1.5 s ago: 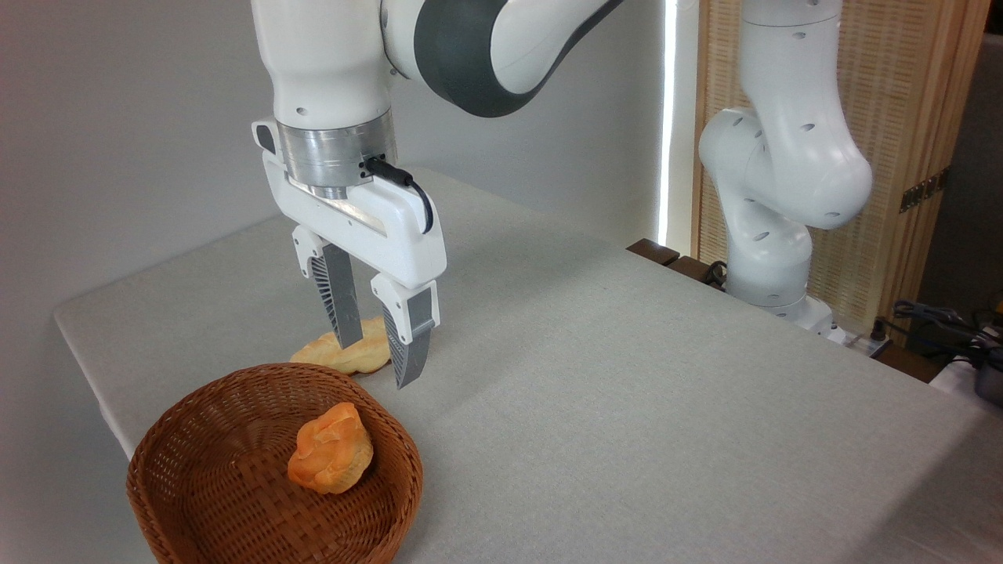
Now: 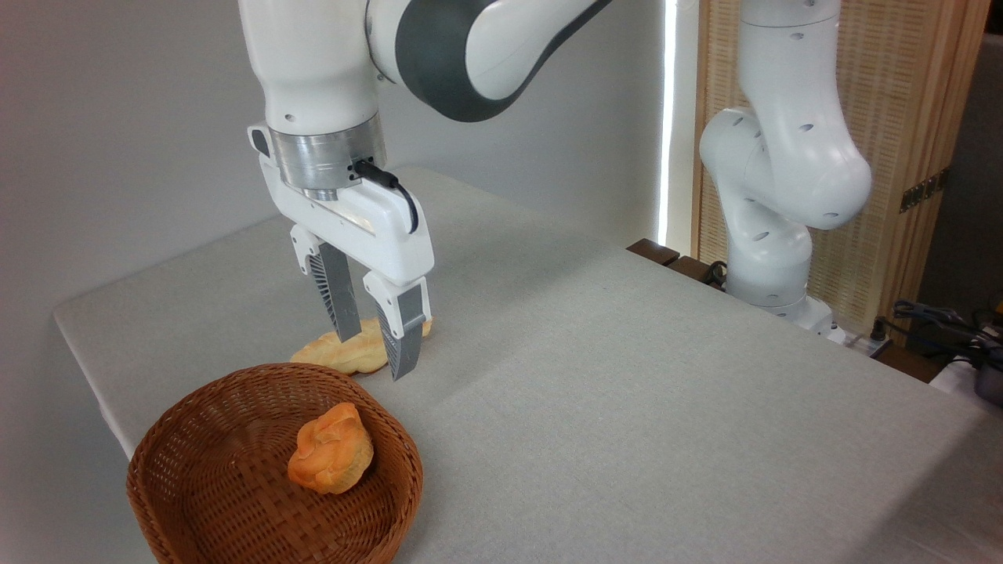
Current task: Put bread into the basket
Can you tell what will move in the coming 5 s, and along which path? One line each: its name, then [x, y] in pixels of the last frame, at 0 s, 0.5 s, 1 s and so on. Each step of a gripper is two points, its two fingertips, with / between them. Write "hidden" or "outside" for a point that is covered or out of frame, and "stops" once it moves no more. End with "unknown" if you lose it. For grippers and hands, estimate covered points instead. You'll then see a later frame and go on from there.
long pale bread: [362, 345] [362, 345] [362, 345] [362, 345] [362, 345] [365, 346] [365, 322] [322, 311] [260, 363] [263, 440] [263, 440]
robot gripper: [351, 338]/[404, 376] [346, 321]/[386, 358] [345, 315]/[373, 352] [349, 327]/[371, 363] [355, 340]/[373, 373] [358, 345]/[372, 368] [358, 322]/[371, 342] [311, 309]/[334, 330] [251, 357]/[277, 384] [244, 363]/[287, 410] [270, 368]/[320, 414]

